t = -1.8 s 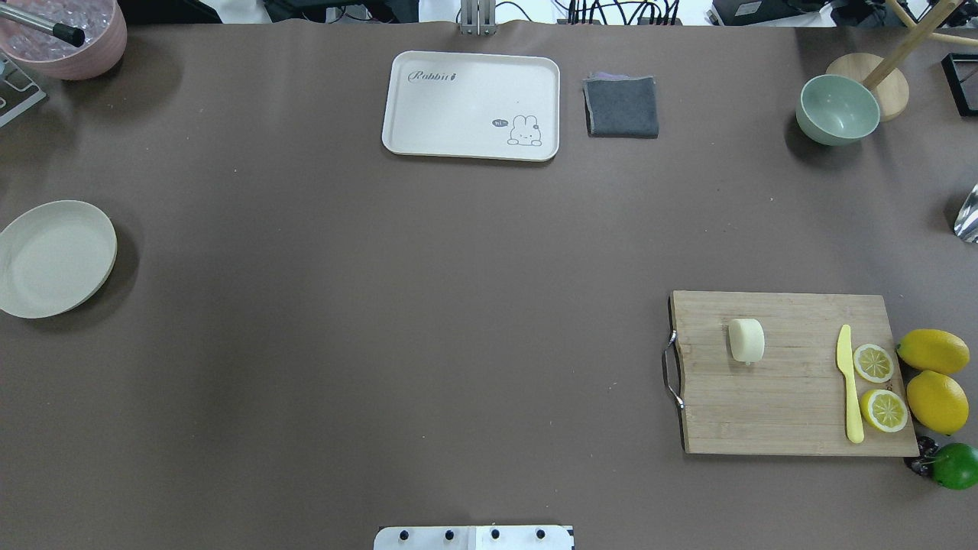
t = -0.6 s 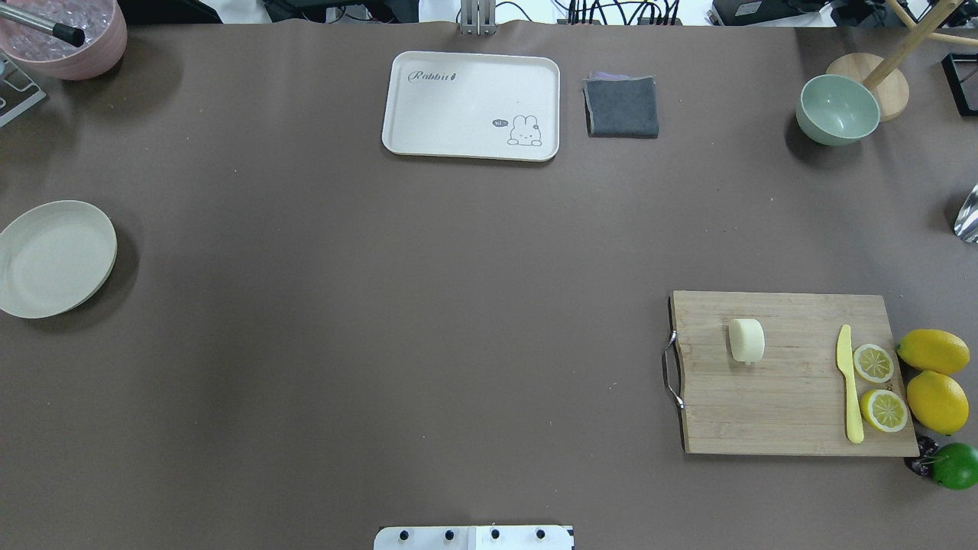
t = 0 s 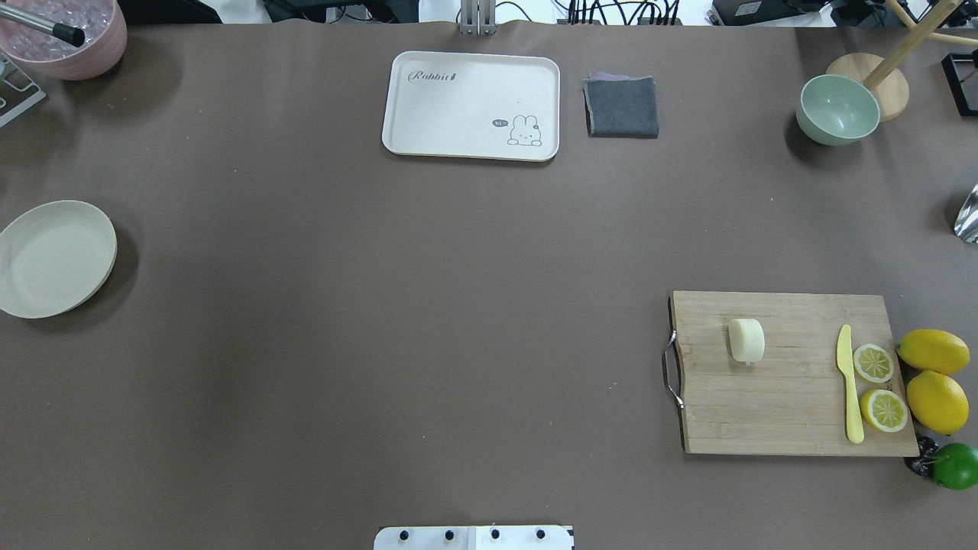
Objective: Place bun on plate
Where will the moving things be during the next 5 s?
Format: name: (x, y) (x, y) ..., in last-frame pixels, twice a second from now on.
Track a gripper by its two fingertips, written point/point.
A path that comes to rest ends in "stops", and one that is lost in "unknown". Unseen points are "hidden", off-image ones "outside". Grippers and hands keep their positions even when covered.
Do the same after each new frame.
round cream plate: (53, 260) (53, 260) (53, 260) (53, 260) (53, 260) (54, 260) (55, 260) (64, 249) (78, 231) (166, 181) (277, 152)
robot's left gripper: outside outside outside outside outside outside/(18, 221) outside/(29, 233) (15, 228)/(18, 230) (31, 184)/(33, 185) (110, 131)/(112, 132) (229, 139)/(231, 139)

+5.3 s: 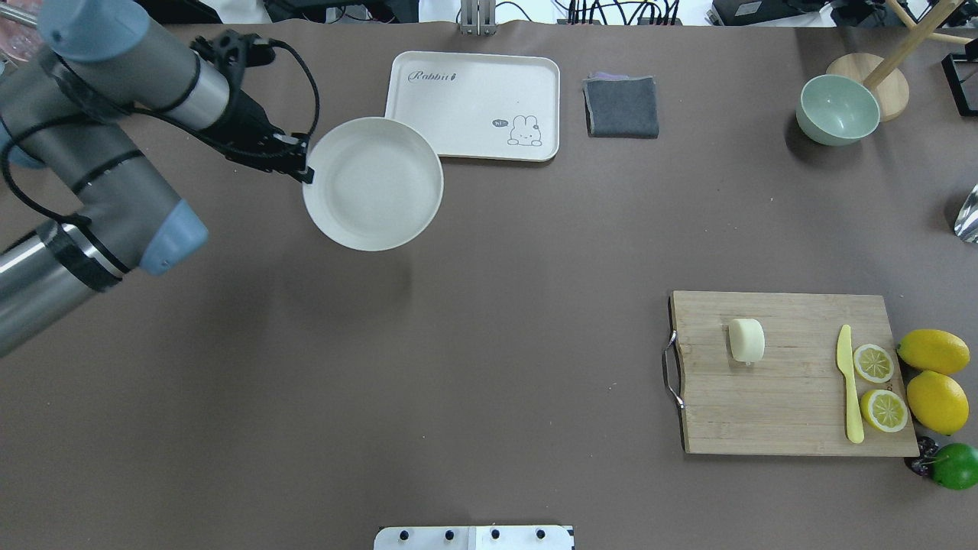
round cream plate: (373, 183) (450, 257) (479, 285) (495, 300) stops
robot's left gripper: (303, 176)/(305, 176) (388, 257)/(391, 257) (423, 290)/(430, 290) (380, 228)/(421, 226) (238, 122)/(287, 120) (126, 64)/(176, 66) (93, 52)/(143, 58) (89, 49)/(139, 57) stops
robot's right gripper: (969, 53)/outside (976, 52)/outside outside (969, 58)/outside (890, 96)/(948, 87) (809, 177)/(866, 173) (764, 281)/(824, 275) (736, 330)/(795, 321) (724, 346)/(778, 332) (727, 347)/(774, 333) (736, 345)/(762, 338)

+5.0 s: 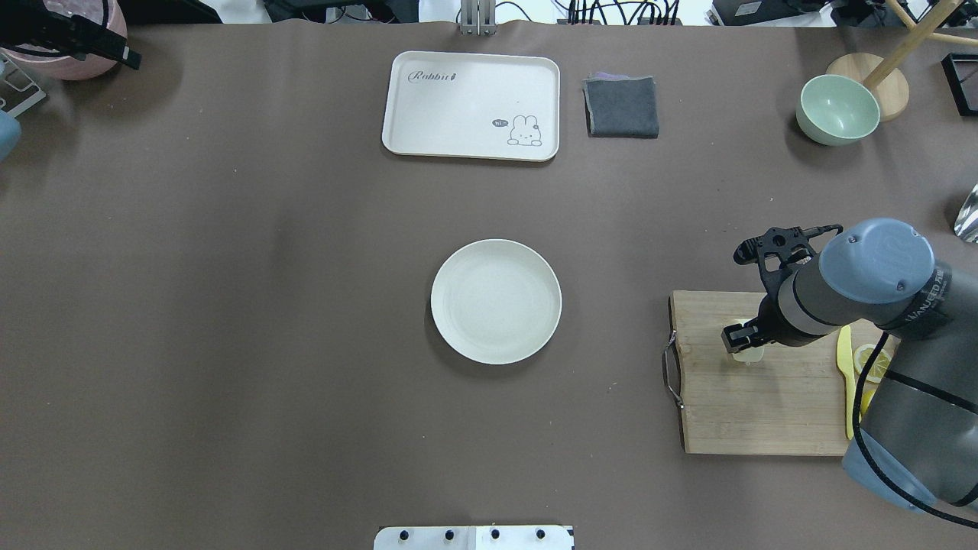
white steamed bun: (746, 339) (736, 309) (664, 251) (576, 229) (530, 243) (506, 267) (491, 288) stops
robot's left gripper: (85, 52)/(135, 62) (84, 51)/(135, 60) (87, 48)/(137, 58) (86, 48)/(135, 57) (67, 32)/(118, 40) (48, 20)/(98, 27) (42, 21)/(93, 28) (16, 11)/(69, 15) outside outside outside
robot's right gripper: (736, 345)/(760, 338) (739, 315)/(747, 313) (668, 247)/(673, 246) (568, 234)/(574, 232) (512, 258)/(517, 257) (493, 278)/(508, 272) (472, 287)/(524, 267) (491, 245)/(546, 227) (611, 141)/(665, 126) (789, 77)/(845, 56) (911, 66)/(973, 50)

